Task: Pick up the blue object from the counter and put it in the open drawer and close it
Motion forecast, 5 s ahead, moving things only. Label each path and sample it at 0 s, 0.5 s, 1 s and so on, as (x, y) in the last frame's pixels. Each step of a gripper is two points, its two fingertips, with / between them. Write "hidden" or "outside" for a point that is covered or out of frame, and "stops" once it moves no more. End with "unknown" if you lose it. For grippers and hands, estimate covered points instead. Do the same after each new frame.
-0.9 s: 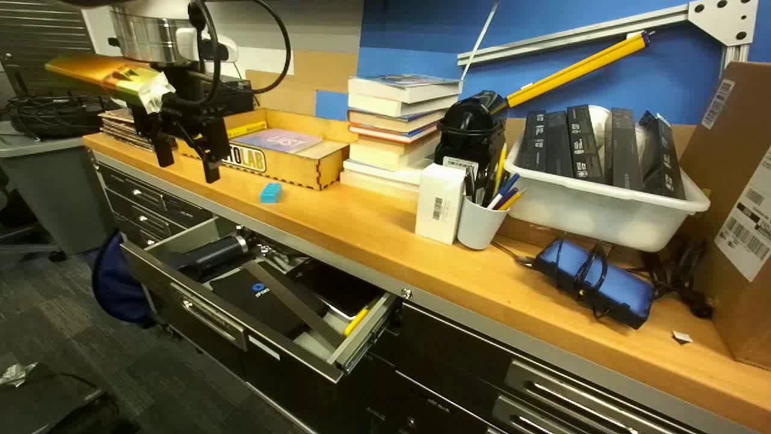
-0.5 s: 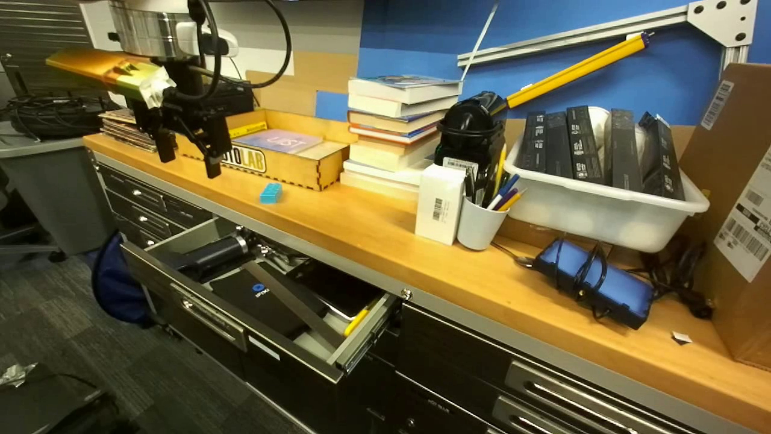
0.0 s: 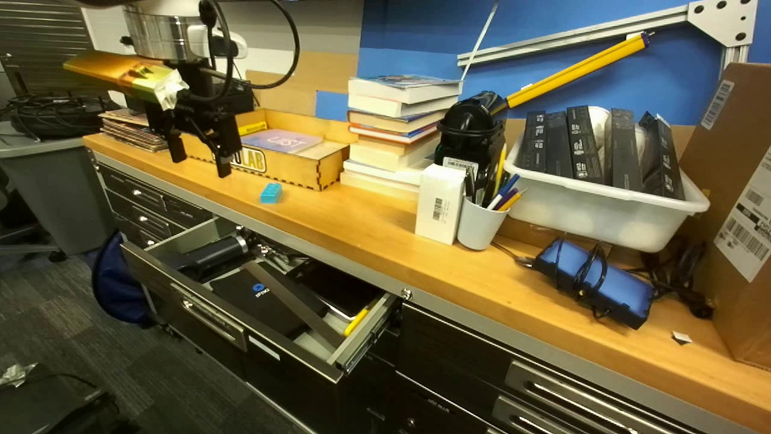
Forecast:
blue toy block: (271, 193) (271, 193) (271, 193) (271, 193) (268, 194) (256, 201) (234, 227) (224, 261) (228, 275) stops
gripper: (224, 176)/(182, 163) (269, 172)/(230, 163) (293, 179)/(257, 173) (286, 194)/(250, 187) (284, 194)/(265, 193) (275, 199)/(262, 198) (248, 229)/(234, 226) (246, 259)/(228, 250) (240, 270)/(208, 248) (200, 305)/(164, 280) (187, 332)/(158, 306)

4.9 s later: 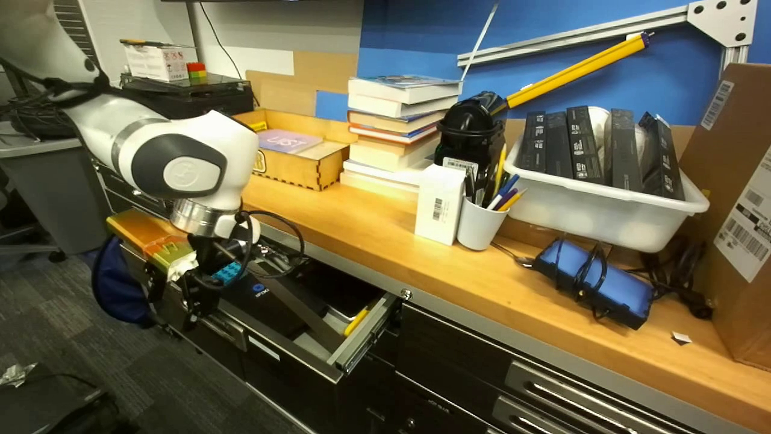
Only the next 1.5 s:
black drawer with metal handle: (263, 297) (285, 288) (304, 280) (308, 277)
gripper: (187, 329)/(155, 303) (209, 314)/(190, 288) (267, 287)/(254, 263) (270, 278)/(259, 256)

